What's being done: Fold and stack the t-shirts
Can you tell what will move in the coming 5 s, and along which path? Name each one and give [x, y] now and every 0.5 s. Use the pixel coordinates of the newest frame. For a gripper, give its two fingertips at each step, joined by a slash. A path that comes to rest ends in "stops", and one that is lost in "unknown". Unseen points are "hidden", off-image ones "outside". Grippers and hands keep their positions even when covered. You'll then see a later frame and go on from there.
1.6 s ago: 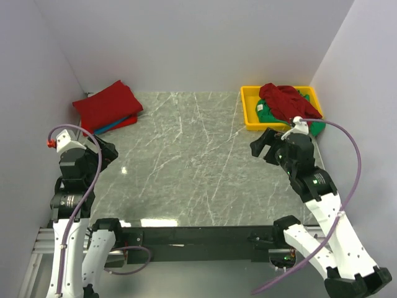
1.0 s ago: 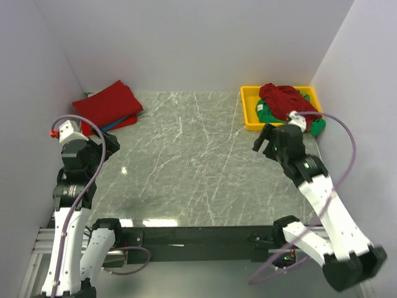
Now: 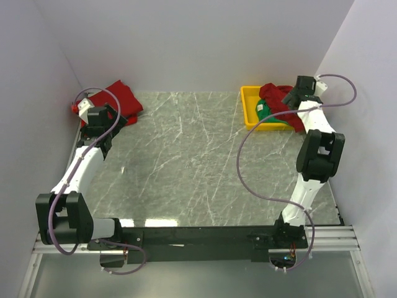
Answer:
dark red t-shirt: [287, 105] [286, 105] [286, 104] [273, 102] [235, 118] [213, 171] [212, 192] stops
robot's left gripper: [107, 133]/[121, 118] [110, 140]/[123, 124] [109, 140]/[122, 124] [102, 142]/[116, 127] [95, 153]/[112, 138] [100, 167]/[115, 155] [121, 175]/[132, 162] [144, 190]/[158, 179] [148, 202]/[157, 196] [154, 201]/[158, 199] [156, 199]/[156, 199]
robot's right gripper: [288, 104]/[303, 115] [287, 101]/[298, 109] [290, 108]/[290, 108] [280, 79]/[280, 79] [247, 70]/[247, 70] [246, 132]/[260, 137] [238, 161]/[253, 167] [227, 161]/[241, 165] [221, 161]/[236, 165] [217, 165]/[231, 169] [210, 166]/[224, 167]

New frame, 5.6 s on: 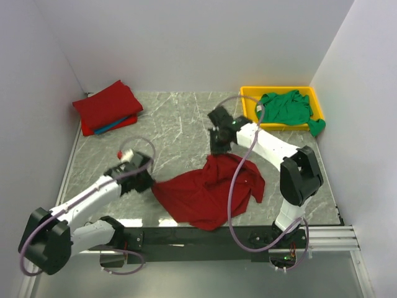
dark red t-shirt: [212, 191] [176, 134] [196, 167] [197, 168] [197, 168] [197, 168] [197, 168] [197, 168] [203, 149] [214, 118] [225, 114]
robot's left gripper: [152, 183]/[152, 183] [112, 124]/[112, 124] [117, 181]/[117, 181] [129, 172]/[129, 172] [140, 160]/[140, 160] [143, 160]/[143, 160] [143, 160]/[143, 160] [142, 159]/[142, 159] [141, 134]/[141, 134] [117, 78]/[117, 78] [85, 80]/[85, 80]
robot's right gripper: [213, 154]/[213, 154] [247, 110]/[247, 110] [250, 177]/[267, 183] [229, 138]/[243, 141] [208, 121]/[219, 122] [207, 126]/[218, 127] [207, 130]/[217, 130] [213, 130]/[213, 130] [234, 109]/[234, 109] [256, 62]/[256, 62] [327, 60]/[327, 60]

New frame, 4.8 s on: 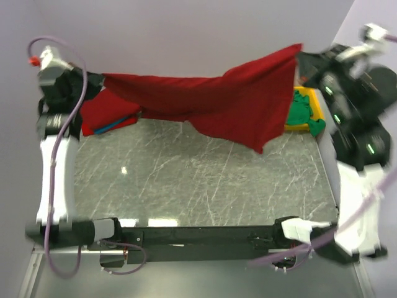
dark red t-shirt: [225, 101] [227, 142] [206, 171] [198, 141] [219, 140] [229, 171] [201, 163] [199, 177] stops
robot's left gripper: [101, 76]/[101, 76] [63, 102]/[63, 102] [100, 102]/[100, 102] [103, 99]/[103, 99] [58, 109]/[58, 109] [49, 103]/[49, 103] [106, 99]/[107, 99] [118, 107]/[134, 98] [132, 155]/[148, 145] [135, 171]/[149, 160] [136, 168]/[151, 157]
robot's right gripper: [298, 52]/[298, 52] outside [297, 58]/[297, 58] [281, 54]/[281, 54] [349, 55]/[349, 55] [379, 46]/[379, 46] [265, 38]/[265, 38] [233, 90]/[250, 92] [225, 133]/[242, 134] [227, 163]/[243, 165] [224, 164]/[240, 167]

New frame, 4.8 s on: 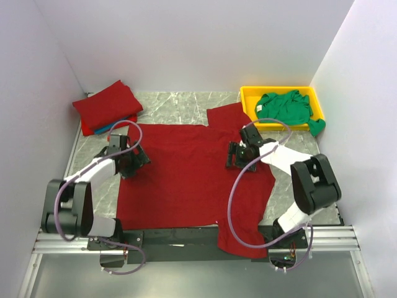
dark red t-shirt: [198, 178] [197, 169] [196, 159] stops
robot's left gripper: [136, 173]/[150, 161] [137, 154]/[152, 144] [136, 137]/[151, 128] [132, 132]/[148, 124] [110, 166]/[120, 157] [110, 178]/[117, 171] [112, 179]/[116, 174] [114, 179]/[116, 177] [116, 176]/[116, 176] [117, 172]/[117, 172] [118, 171]/[118, 171]
robot's right gripper: [226, 167]/[241, 170] [224, 155]/[239, 159] [222, 137]/[236, 142] [219, 133]/[234, 138] [223, 126]/[238, 132] [228, 141]/[243, 147] [230, 147]/[245, 153] [233, 157]/[248, 163] [230, 181]/[245, 185] [232, 210]/[245, 213] [233, 222]/[244, 224]

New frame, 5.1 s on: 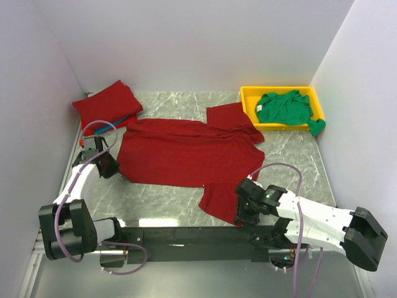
dark red t-shirt: [195, 157] [196, 157] [198, 160] [198, 164] [200, 166] [197, 160] [197, 154] [197, 150] stops
robot's left gripper: [119, 170]/[119, 170] [116, 164]/[116, 164] [111, 164]/[111, 164] [109, 175]/[109, 175] [115, 176]/[115, 176] [118, 168]/[118, 168] [119, 153]/[119, 153] [123, 149]/[123, 149] [120, 152]/[125, 148] [117, 164]/[129, 153] [121, 179]/[131, 167]
robot's right gripper: [234, 222]/[242, 224] [239, 223]/[239, 223] [245, 228]/[245, 228] [251, 233]/[251, 233] [247, 217]/[247, 217] [240, 181]/[240, 181] [246, 156]/[246, 156] [248, 145]/[248, 145] [248, 144]/[248, 144] [246, 150]/[258, 154] [254, 181]/[264, 185]

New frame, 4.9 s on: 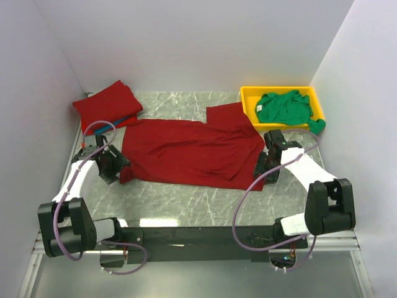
robot's left gripper: [120, 177]/[130, 165] [121, 179]/[131, 167] [120, 177]/[128, 168] [120, 181]/[124, 175] [122, 182]/[125, 178] [121, 176]/[121, 176] [115, 175]/[115, 175] [108, 176]/[118, 163] [133, 171]/[146, 159] [136, 178]/[149, 167] [136, 179]/[149, 168]
robot's right gripper: [254, 179]/[264, 183] [256, 184]/[263, 187] [261, 185]/[261, 185] [264, 186]/[264, 186] [264, 185]/[264, 185] [266, 185]/[266, 185] [268, 185]/[268, 185] [265, 175]/[277, 180] [235, 176]/[245, 180] [232, 183]/[240, 185] [232, 175]/[233, 175]

